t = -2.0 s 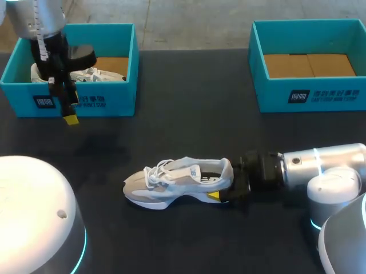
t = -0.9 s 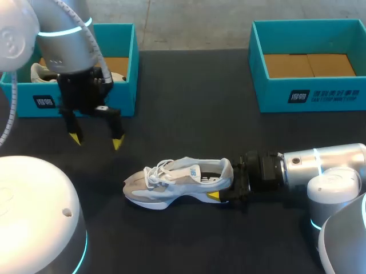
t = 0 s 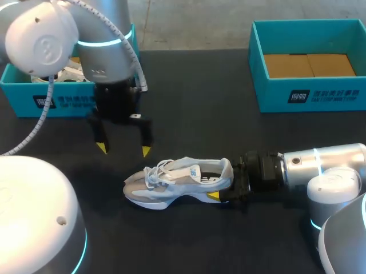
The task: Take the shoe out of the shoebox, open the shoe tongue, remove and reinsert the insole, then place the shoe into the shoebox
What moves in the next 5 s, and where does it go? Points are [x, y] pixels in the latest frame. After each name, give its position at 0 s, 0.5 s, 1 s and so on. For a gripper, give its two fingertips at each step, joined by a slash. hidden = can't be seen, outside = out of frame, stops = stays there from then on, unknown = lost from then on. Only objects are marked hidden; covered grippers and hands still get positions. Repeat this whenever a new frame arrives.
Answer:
robot's left gripper: [110, 151]/[144, 154] [137, 161]/[172, 161] [156, 164]/[190, 165] [170, 168]/[202, 169] [174, 169]/[204, 172] [172, 172]/[201, 176] [168, 173]/[197, 178] [165, 172]/[194, 177] [163, 171]/[184, 173] [164, 170]/[176, 171] [164, 170]/[166, 170]

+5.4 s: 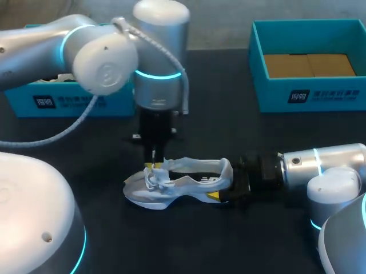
robot's left gripper: [151, 169]/[153, 169] [136, 170]/[137, 170] [134, 180]/[136, 180] [126, 179]/[139, 176] [116, 165]/[141, 163] [125, 151]/[139, 156] [147, 150]/[147, 151] [152, 150]/[152, 151] [163, 143]/[163, 143] [184, 154]/[184, 154] [193, 164]/[193, 165]

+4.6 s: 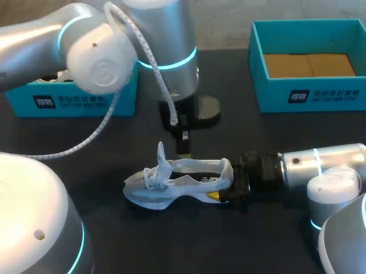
robot's left gripper: [186, 156]/[186, 157] [195, 165]/[195, 165] [198, 165]/[198, 165] [203, 172]/[203, 172] [199, 180]/[199, 181] [188, 186]/[188, 187] [185, 191]/[185, 191] [186, 184]/[186, 193] [188, 183]/[188, 194] [189, 179]/[189, 189] [190, 178]/[190, 180]

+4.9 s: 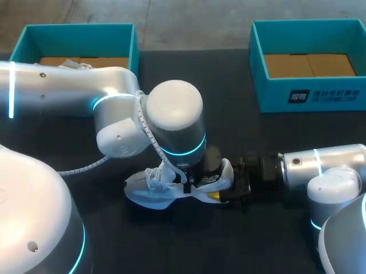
robot's left gripper: [190, 178]/[190, 181] [190, 173]/[191, 176] [187, 171]/[187, 173] [183, 173]/[183, 175] [186, 170]/[185, 179] [187, 167]/[187, 177] [186, 160]/[187, 171] [191, 163]/[192, 176] [195, 164]/[197, 177] [198, 168]/[200, 180] [201, 166]/[205, 178]

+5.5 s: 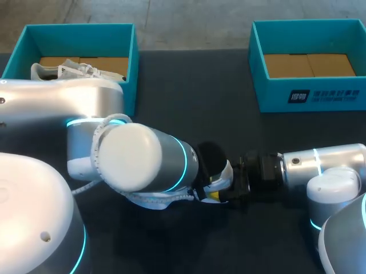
robot's left gripper: [203, 165]/[208, 177] [203, 165]/[207, 174] [207, 169]/[208, 170] [211, 167]/[211, 168] [215, 165]/[215, 166] [222, 162]/[223, 164] [216, 159]/[221, 172] [209, 161]/[214, 172] [209, 161]/[213, 172] [212, 160]/[216, 170] [214, 160]/[215, 164]

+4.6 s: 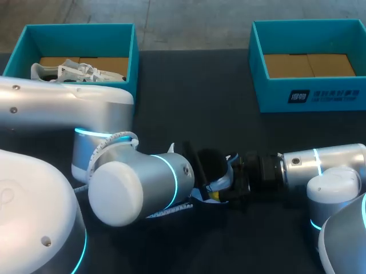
blue and black insole: [191, 172] [191, 171] [193, 169] [201, 164] [210, 159] [215, 151] [214, 139] [212, 126] [205, 120] [201, 119] [205, 114]
robot's left gripper: [212, 160]/[216, 169] [215, 161]/[215, 162] [217, 160]/[218, 162] [221, 154]/[222, 156] [233, 151]/[233, 153] [243, 137]/[244, 139] [247, 120]/[248, 122] [243, 110]/[243, 111] [232, 102]/[232, 103] [228, 103]/[228, 104] [225, 89]/[225, 89]

